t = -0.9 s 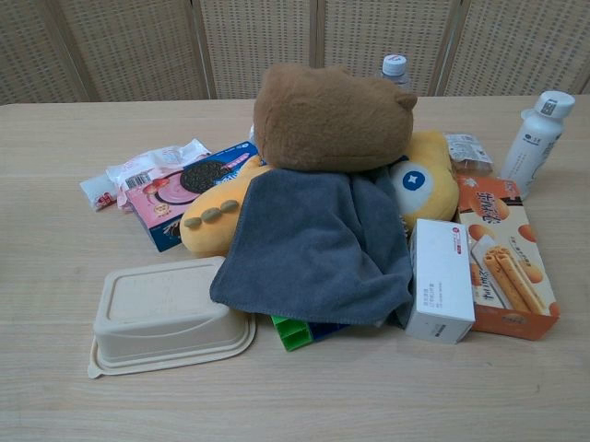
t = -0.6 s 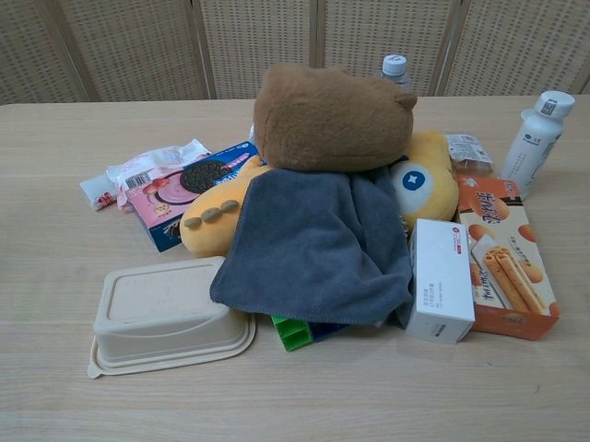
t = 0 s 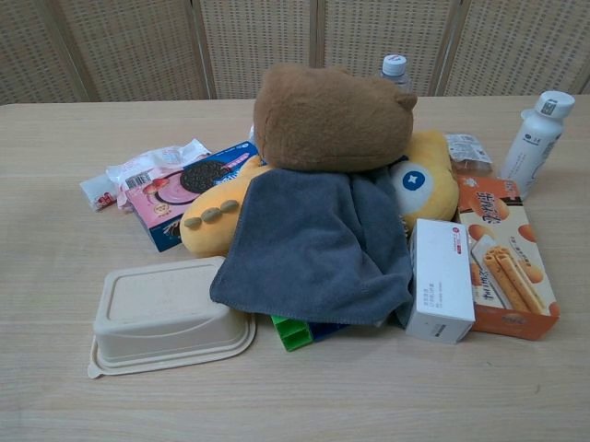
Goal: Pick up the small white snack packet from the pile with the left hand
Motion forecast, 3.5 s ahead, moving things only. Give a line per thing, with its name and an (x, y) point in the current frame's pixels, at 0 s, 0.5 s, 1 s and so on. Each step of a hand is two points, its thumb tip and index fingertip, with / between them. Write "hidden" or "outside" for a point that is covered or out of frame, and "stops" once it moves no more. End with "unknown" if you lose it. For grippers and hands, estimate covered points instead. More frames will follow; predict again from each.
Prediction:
small white snack packet: (100, 192) (100, 192) (100, 192) (101, 192) (100, 192) (101, 192) (96, 197) (96, 177)
left robot hand: outside (31, 191)/(63, 137) (80, 200)/(101, 153) (88, 201)/(103, 173) (82, 196)/(99, 165) (93, 202)/(109, 171) (92, 207)/(105, 182) (93, 186)/(106, 161)

